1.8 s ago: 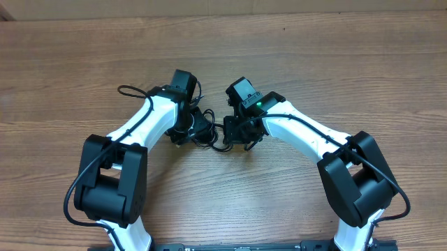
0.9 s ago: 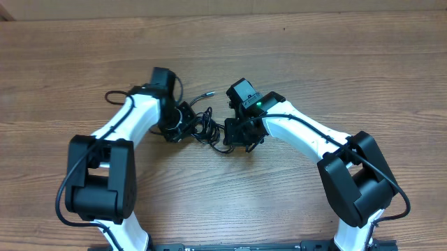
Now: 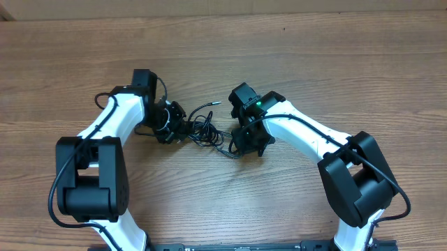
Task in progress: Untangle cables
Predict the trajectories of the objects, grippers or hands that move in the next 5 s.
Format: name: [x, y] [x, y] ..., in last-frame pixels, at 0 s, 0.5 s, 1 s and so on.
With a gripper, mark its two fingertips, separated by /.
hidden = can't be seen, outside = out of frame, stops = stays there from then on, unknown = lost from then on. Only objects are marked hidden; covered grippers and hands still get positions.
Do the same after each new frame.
tangled black cables: [205, 130] [183, 130] [178, 132] [178, 133] [180, 133] [180, 132] [183, 132] [182, 132] [189, 132] [203, 135] [215, 138]
robot's left gripper: [192, 131]/[192, 131] [166, 130]/[166, 130] [161, 134]/[161, 133] [167, 136]/[167, 136] [165, 139]/[165, 138] [168, 140]/[168, 139] [171, 140]/[172, 140] [172, 140]/[172, 140] [177, 135]/[177, 135] [183, 132]/[183, 131] [177, 130]/[177, 130]
robot's right gripper: [247, 150]/[247, 150] [257, 148]/[259, 147] [214, 152]/[226, 149] [202, 156]/[217, 157] [222, 175]/[235, 176] [202, 162]/[213, 164] [212, 138]/[225, 146] [207, 141]/[216, 146] [225, 140]/[225, 140] [250, 151]/[250, 151] [268, 152]/[268, 152]

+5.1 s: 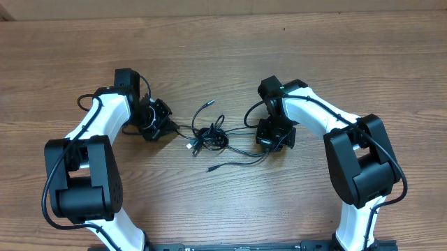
tangled black cables: [217, 139] [219, 135] [228, 133] [230, 133] [230, 133] [230, 133] [228, 133] [224, 130] [221, 125] stops
robot's left gripper: [177, 128]/[177, 128] [169, 118]/[169, 118] [151, 122]/[161, 111] [168, 114]/[183, 100] [182, 112]/[188, 107] [187, 113]/[190, 111] [187, 113]/[189, 111] [186, 113]/[191, 109] [187, 113]/[198, 103] [195, 118]/[200, 114] [198, 117]/[198, 117]
robot's right gripper: [267, 152]/[268, 152] [278, 146]/[279, 146] [274, 133]/[294, 136] [247, 135]/[265, 141] [230, 127]/[230, 127] [217, 120]/[226, 123] [216, 128]/[217, 128] [206, 113]/[206, 113] [201, 104]/[201, 104] [204, 103]/[204, 103] [213, 99]/[213, 99]

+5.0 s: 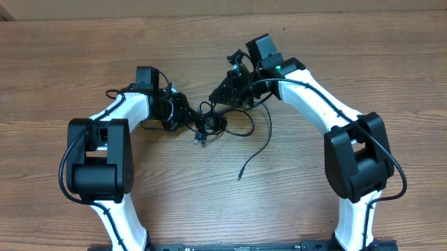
tangled black cables: [223, 125] [214, 121] [215, 121] [216, 120] stops
robot's left gripper: [198, 117]/[198, 117] [188, 110]/[188, 110] [195, 102]/[195, 102] [195, 101]/[195, 100] [197, 98]/[197, 98] stops
robot's right gripper: [213, 99]/[213, 99] [236, 108]/[236, 108] [230, 121]/[230, 121] [230, 132]/[237, 133] [214, 97]/[230, 100] [208, 99]/[217, 104] [206, 96]/[214, 104] [204, 102]/[210, 111] [207, 102]/[213, 109] [210, 101]/[213, 105] [215, 105]/[215, 105]

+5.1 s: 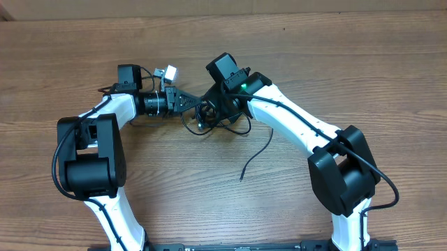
robot's left gripper: [199, 101]/[199, 101] [193, 108]/[193, 108] [198, 101]/[198, 101] [206, 101]/[206, 101] [206, 101]/[206, 101] [206, 101]/[206, 101] [206, 102]/[206, 102] [206, 102]/[206, 102] [205, 104]/[205, 104] stops
robot's right gripper: [216, 106]/[216, 106] [225, 95]/[225, 95] [218, 86]/[226, 92] [208, 100]/[216, 108] [209, 103]/[216, 110] [213, 103]/[219, 109] [219, 107]/[224, 112] [219, 107]/[222, 110] [215, 111]/[217, 114] [215, 113]/[217, 115] [213, 114]/[213, 114]

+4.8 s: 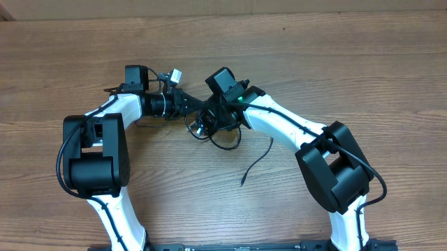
tangled black cables: [219, 127] [221, 127] [223, 127] [225, 126] [222, 121] [221, 119] [221, 119] [221, 119] [221, 119] [217, 123] [220, 117]
robot's left gripper: [203, 105]/[204, 104] [203, 105]/[203, 105] [203, 111]/[204, 111] [198, 115]/[199, 115] [195, 116]/[200, 112] [191, 116]/[202, 105] [176, 119]/[188, 109] [179, 117]/[204, 114] [185, 118]/[211, 119] [196, 124]/[198, 124] [199, 111]/[200, 111]
robot's right gripper: [213, 114]/[215, 116] [215, 113]/[215, 113] [234, 115]/[234, 115] [251, 110]/[251, 110] [263, 96]/[270, 103] [270, 104]/[288, 118] [271, 112]/[297, 129] stops

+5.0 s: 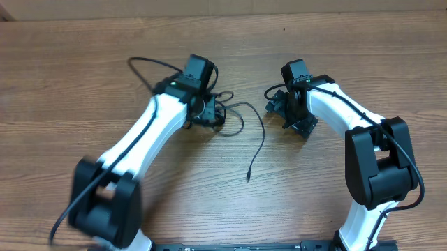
tangled black cables: [220, 117] [221, 124] [222, 132] [221, 136] [220, 139] stops
robot's left gripper: [199, 111]/[200, 111] [199, 100]/[200, 100] [207, 124]/[208, 124] [193, 128]/[203, 122] [190, 139]/[205, 135] [163, 138]/[186, 139] [161, 118]/[192, 118] [221, 131]/[234, 137] [221, 143]/[232, 148] [221, 151]/[233, 157] [221, 150]/[234, 157]

